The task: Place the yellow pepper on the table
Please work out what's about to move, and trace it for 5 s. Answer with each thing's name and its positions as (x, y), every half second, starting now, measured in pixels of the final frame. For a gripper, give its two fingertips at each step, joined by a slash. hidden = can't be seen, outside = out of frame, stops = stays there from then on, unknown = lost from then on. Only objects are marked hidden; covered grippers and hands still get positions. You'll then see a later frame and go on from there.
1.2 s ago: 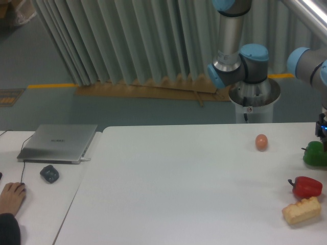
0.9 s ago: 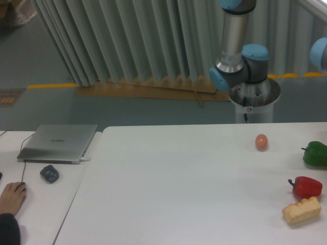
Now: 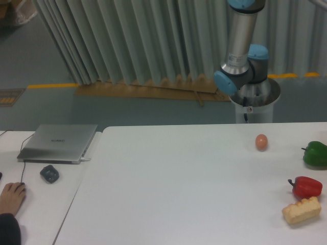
yellow bell pepper: hidden hidden hidden hidden hidden hidden hidden (305, 158) (271, 165) (262, 168) (261, 173)
gripper: outside outside outside outside outside outside outside (317, 158)/(308, 151) (277, 164)/(268, 157) (267, 164)/(260, 157) (268, 171)/(261, 164)

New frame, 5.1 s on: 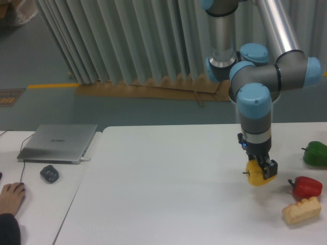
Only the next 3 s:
yellow bell pepper: (261, 173) (265, 183) (269, 187) (273, 190) (276, 191) stops
gripper: (269, 172)/(262, 164) (275, 184)/(267, 176) (279, 187)/(271, 179) (288, 187)/(268, 169) (292, 179)/(271, 162) (314, 155)/(295, 136) (302, 139)/(286, 119)

